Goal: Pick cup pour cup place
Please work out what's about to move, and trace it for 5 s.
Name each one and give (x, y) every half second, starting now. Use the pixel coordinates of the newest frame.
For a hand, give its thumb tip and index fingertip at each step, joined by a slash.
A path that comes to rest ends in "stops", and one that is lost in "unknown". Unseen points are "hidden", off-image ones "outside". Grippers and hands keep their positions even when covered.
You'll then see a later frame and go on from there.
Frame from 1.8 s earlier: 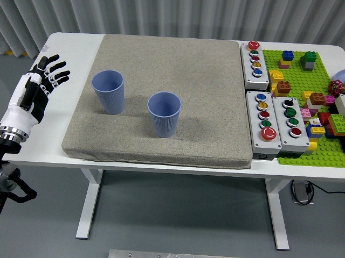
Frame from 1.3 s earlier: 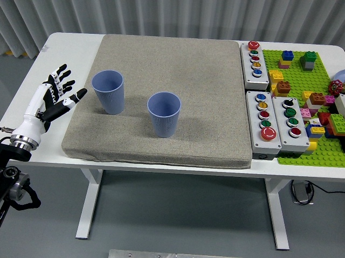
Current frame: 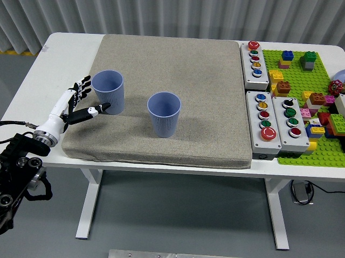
left robot hand: (109, 104)/(89, 77) (111, 99)/(92, 74) (115, 99)/(96, 75) (120, 98)/(100, 74) (122, 96)/(104, 74) (124, 96)/(110, 78) (125, 96)/(112, 78) (125, 94)/(113, 78) stops

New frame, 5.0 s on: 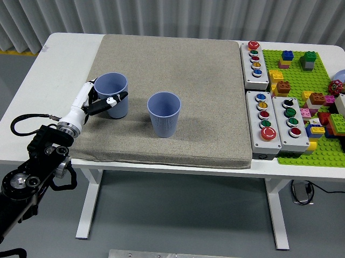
blue ribbed cup: (113, 95) (114, 91) (114, 83) (121, 75) (129, 70) (133, 66) (135, 68) (137, 68) (138, 70) (140, 70) (142, 71)
left robot hand: (127, 93)/(114, 79) (129, 90)/(116, 75) (130, 85)/(118, 67) (137, 84)/(126, 61) (145, 85)/(135, 57) (148, 87)/(142, 55) (150, 90)/(145, 57) (151, 90)/(148, 57) (151, 92)/(150, 58) (153, 92)/(153, 58) (154, 93)/(156, 58)

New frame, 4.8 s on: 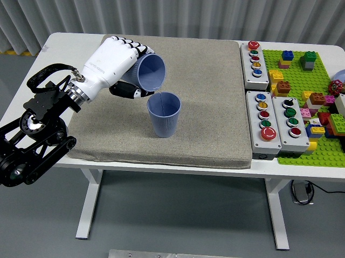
blue ribbed cup: (142, 70) (143, 72) (145, 71) (145, 72) (145, 73) (146, 70) (149, 72) (148, 75) (151, 75) stops
left robot hand: (154, 92)/(155, 58) (155, 94)/(157, 60) (156, 94)/(159, 59) (155, 94)/(159, 59) (155, 95)/(160, 60) (156, 92)/(161, 58) (157, 94)/(163, 59) (155, 97)/(163, 62) (157, 97)/(165, 63) stops

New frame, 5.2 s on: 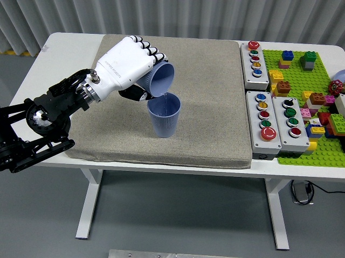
blue ribbed cup: (153, 75) (150, 73) (151, 74) (148, 71) (130, 54) (121, 47) (122, 56) (112, 63) (103, 69) (107, 71) (109, 79)
left robot hand: (157, 97)/(168, 62) (156, 95)/(165, 60) (156, 96)/(166, 62) (153, 93)/(162, 58) (144, 75)/(142, 41) (139, 57)/(124, 29) (140, 60)/(120, 38) (129, 63)/(109, 47) (119, 64)/(100, 55) (123, 67)/(104, 57) (125, 75)/(107, 66)

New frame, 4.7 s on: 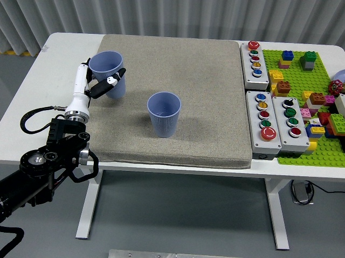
blue ribbed cup: (109, 74) (109, 83) (108, 83) (109, 82) (110, 85) (112, 87) stops
left robot hand: (125, 70)/(106, 60) (126, 78)/(108, 69) (124, 78)/(106, 69) (125, 78)/(107, 69) (126, 80)/(109, 71) (128, 84)/(112, 73) (130, 86)/(113, 72) (130, 85)/(111, 65) (129, 85)/(110, 64) (130, 86)/(110, 64) (129, 89)/(108, 66)

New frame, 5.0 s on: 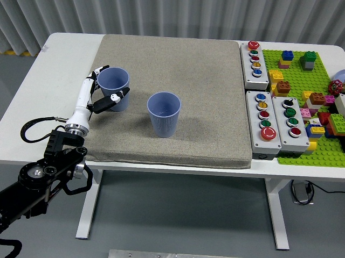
left robot hand: (129, 89)/(108, 66) (125, 88)/(104, 66) (111, 76)/(91, 55) (64, 35)/(60, 31) (0, 43)/(15, 29) (0, 48)/(12, 34) (0, 47)/(12, 34) (0, 48)/(14, 36) (0, 48)/(13, 35) (0, 48)/(12, 36) (0, 42)/(15, 40)

